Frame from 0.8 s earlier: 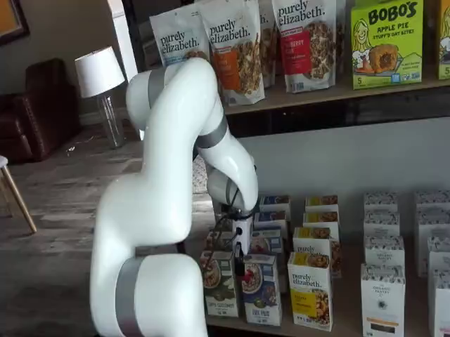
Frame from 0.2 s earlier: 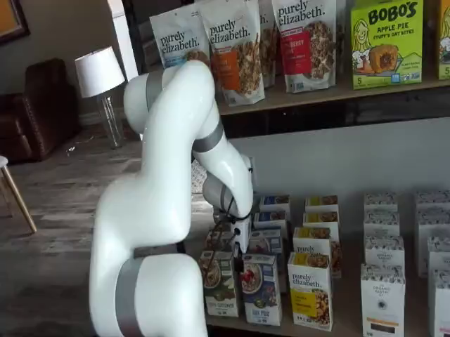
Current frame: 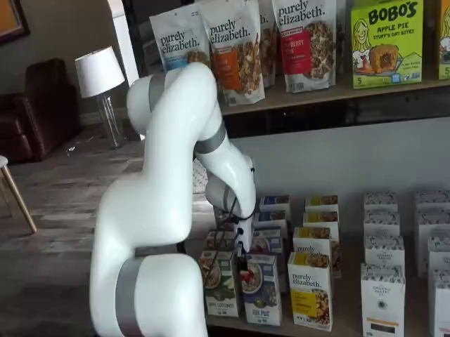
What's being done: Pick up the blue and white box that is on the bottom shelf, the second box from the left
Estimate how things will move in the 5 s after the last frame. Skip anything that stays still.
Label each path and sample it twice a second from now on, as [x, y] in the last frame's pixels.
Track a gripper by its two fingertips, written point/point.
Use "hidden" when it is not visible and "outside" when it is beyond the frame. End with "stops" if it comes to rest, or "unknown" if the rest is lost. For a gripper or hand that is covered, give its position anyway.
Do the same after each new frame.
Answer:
blue and white Flax Plus box: [262, 290] [262, 290] [262, 290] [262, 290] [262, 290] [262, 291] [261, 291] [257, 295] [253, 301] [248, 303] [238, 292]
gripper: [243, 267]/[248, 244] [249, 268]/[253, 245] [251, 270]/[256, 248] [252, 276]/[257, 255] [252, 278]/[256, 259] [254, 276]/[257, 261] [254, 275]/[257, 262] [254, 274]/[257, 263] [250, 279]/[252, 267] [241, 287]/[244, 275] [229, 284]/[232, 271]

